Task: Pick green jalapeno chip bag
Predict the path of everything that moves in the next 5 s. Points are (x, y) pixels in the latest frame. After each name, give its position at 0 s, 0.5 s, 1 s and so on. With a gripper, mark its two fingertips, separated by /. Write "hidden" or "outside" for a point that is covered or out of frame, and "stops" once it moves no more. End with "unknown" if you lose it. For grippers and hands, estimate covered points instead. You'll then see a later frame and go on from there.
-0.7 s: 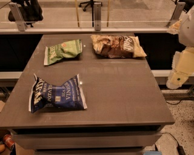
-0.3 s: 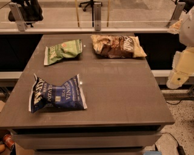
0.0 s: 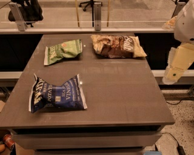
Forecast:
robot gripper with yellow fingers: (168, 83)/(163, 27) (155, 74)/(149, 21) (141, 68)/(133, 19) (126, 64)/(116, 19) (117, 62)/(104, 21) (110, 60)/(96, 22) (105, 59)/(90, 23) (100, 58)/(85, 23) (96, 57)/(80, 23) (92, 55)/(75, 22) (86, 54)/(69, 22)

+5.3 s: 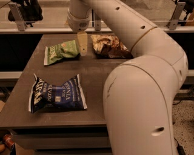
green jalapeno chip bag: (63, 52) (63, 52) (63, 52) (63, 52) (63, 52) (63, 52) (63, 51) (63, 51) (63, 50) (63, 49) (64, 47)
robot gripper with yellow fingers: (83, 55)/(66, 24) (80, 58)/(63, 27) (77, 61)/(61, 30) (76, 62)/(60, 33) (74, 64)/(58, 36) (72, 63)/(59, 41) (70, 60)/(61, 44) (69, 56)/(63, 45) (68, 53)/(65, 46) (68, 53)/(64, 46) (67, 50)/(64, 43)

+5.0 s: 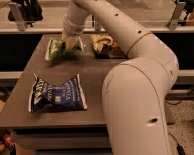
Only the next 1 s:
green jalapeno chip bag: (64, 47) (63, 43) (62, 38)
robot gripper with yellow fingers: (67, 50)/(64, 43) (67, 45)/(63, 39) (65, 40)/(62, 33)

